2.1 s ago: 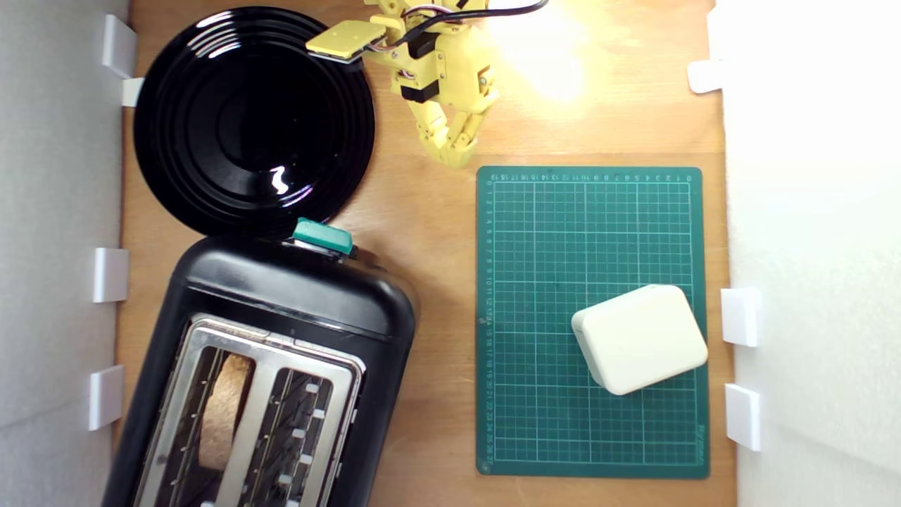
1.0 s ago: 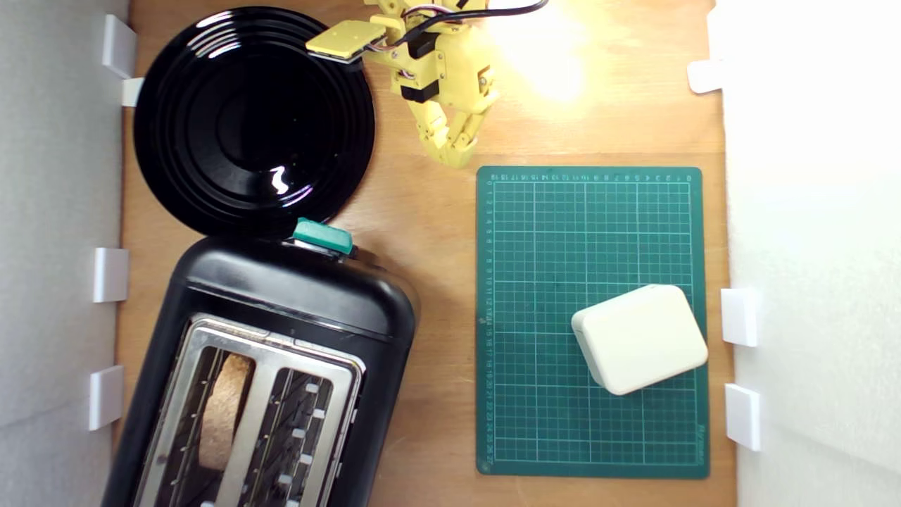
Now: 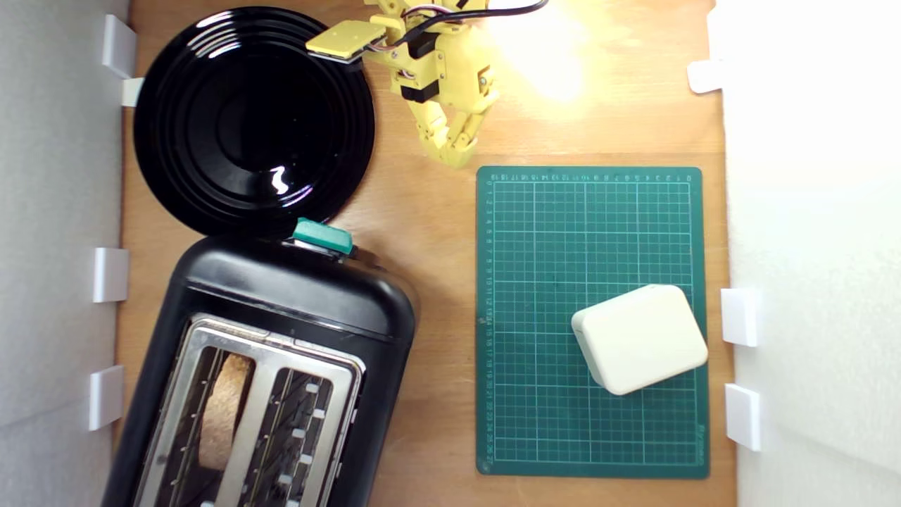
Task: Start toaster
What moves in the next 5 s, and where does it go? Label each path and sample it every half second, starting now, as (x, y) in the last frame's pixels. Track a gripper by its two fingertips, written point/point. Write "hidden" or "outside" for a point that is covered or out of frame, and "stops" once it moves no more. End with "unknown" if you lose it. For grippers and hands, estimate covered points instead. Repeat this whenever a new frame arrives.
yellow gripper: (449, 162)/(459, 165) (449, 162)/(459, 165) (449, 162)/(459, 165) (446, 162)/(456, 165) (431, 163)/(441, 166) (416, 165)/(427, 167) (391, 175)/(403, 179) (354, 189)/(367, 193) (334, 203)/(349, 208) (329, 221)/(344, 226) (322, 233)/(337, 239)

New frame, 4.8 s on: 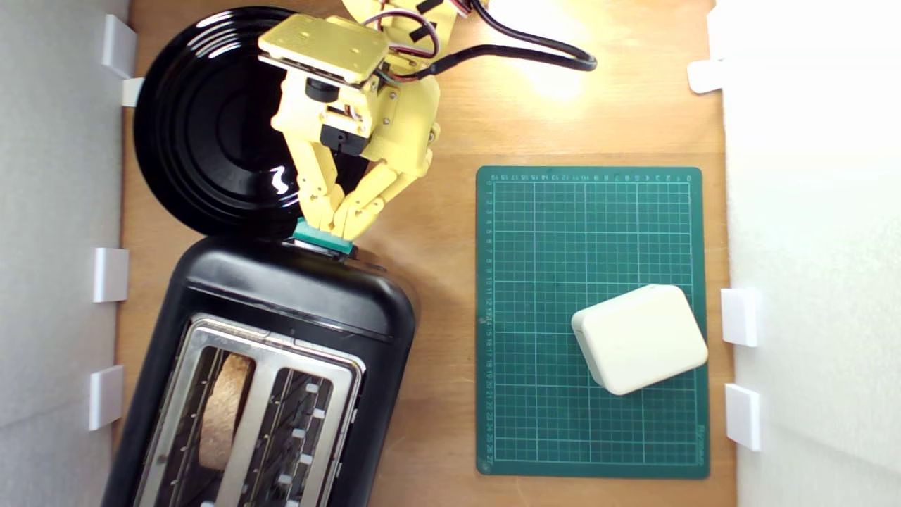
teal toaster lever: (322, 237) (323, 238) (326, 239) (330, 240) (334, 242) stops
slice of bread: (224, 410) (225, 410) (228, 408) (233, 406) (237, 404) stops
yellow gripper: (325, 231)/(341, 237) (318, 236)/(333, 242) (317, 240)/(331, 245) (321, 243)/(334, 247) (324, 247)/(337, 250) stops

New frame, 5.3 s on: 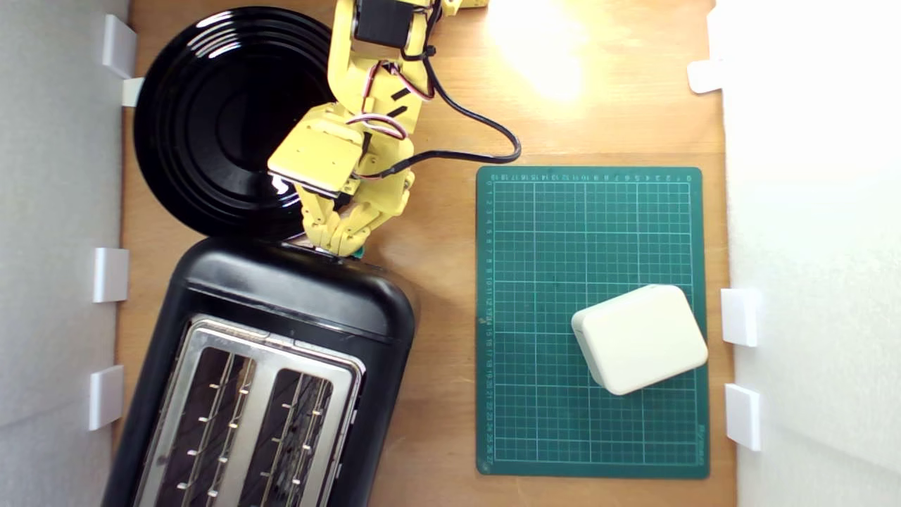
yellow gripper: (328, 251)/(341, 255) (333, 233)/(345, 237) (338, 215)/(349, 220) (348, 172)/(361, 177) (363, 139)/(377, 145) (383, 150)/(395, 155) (393, 162)/(405, 166) (411, 161)/(422, 165) (428, 161)/(439, 163) stops

